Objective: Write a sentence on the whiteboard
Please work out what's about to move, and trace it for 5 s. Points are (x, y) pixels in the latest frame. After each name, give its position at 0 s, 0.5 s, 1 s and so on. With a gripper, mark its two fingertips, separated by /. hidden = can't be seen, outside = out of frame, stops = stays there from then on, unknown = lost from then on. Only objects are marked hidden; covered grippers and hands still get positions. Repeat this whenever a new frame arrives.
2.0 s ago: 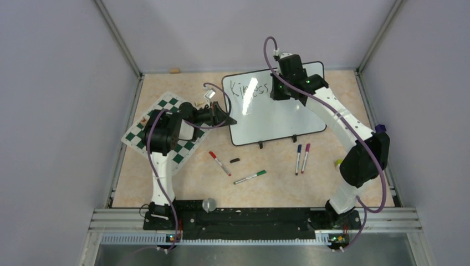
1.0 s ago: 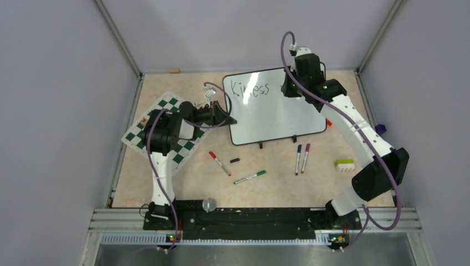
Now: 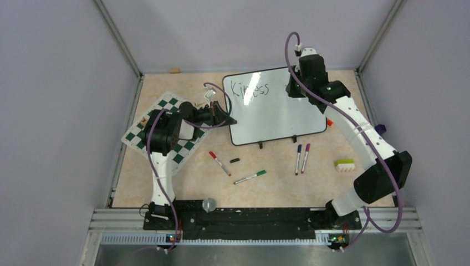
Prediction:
black marker: hidden hidden (287, 84) (286, 84) (286, 82) (286, 82) (287, 84) (288, 87) (287, 87) (286, 87) (287, 94)

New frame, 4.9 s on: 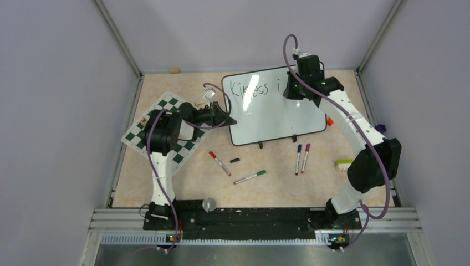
black marker: (286, 94) (288, 93) (292, 88) (292, 84) (289, 86) (291, 88) (292, 91) (290, 94) (290, 93) (293, 98) hidden
robot's right gripper: (286, 94)/(287, 94) (287, 93)/(288, 93) (291, 88)/(292, 89) (291, 83)/(292, 83) (288, 86)/(289, 86) (287, 90)/(289, 90) (291, 92)/(292, 92) (290, 95)/(291, 95) (290, 91)/(291, 91) (294, 99)/(295, 99) (281, 103)/(282, 103)

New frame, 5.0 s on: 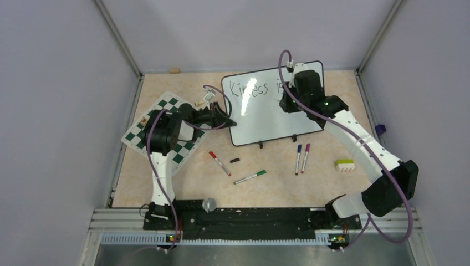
robot's right gripper: (281, 103)/(283, 103) (268, 110)/(269, 110) (265, 116)/(266, 116) (265, 117)/(266, 117) (264, 117)/(265, 117) (262, 116)/(264, 116) (262, 118)/(263, 118) (263, 120)/(264, 120) (263, 121)/(264, 121) (262, 119)/(263, 118) (262, 116)/(263, 116)

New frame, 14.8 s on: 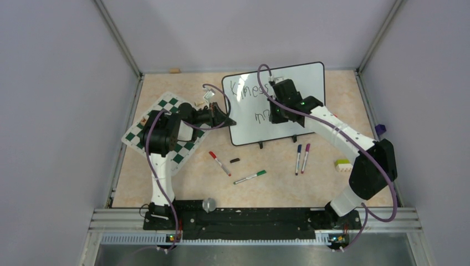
robot's right gripper: (272, 118)/(273, 118) (275, 117)/(276, 116) (275, 112)/(276, 112) (277, 120)/(278, 119) (278, 115)/(279, 115) stops

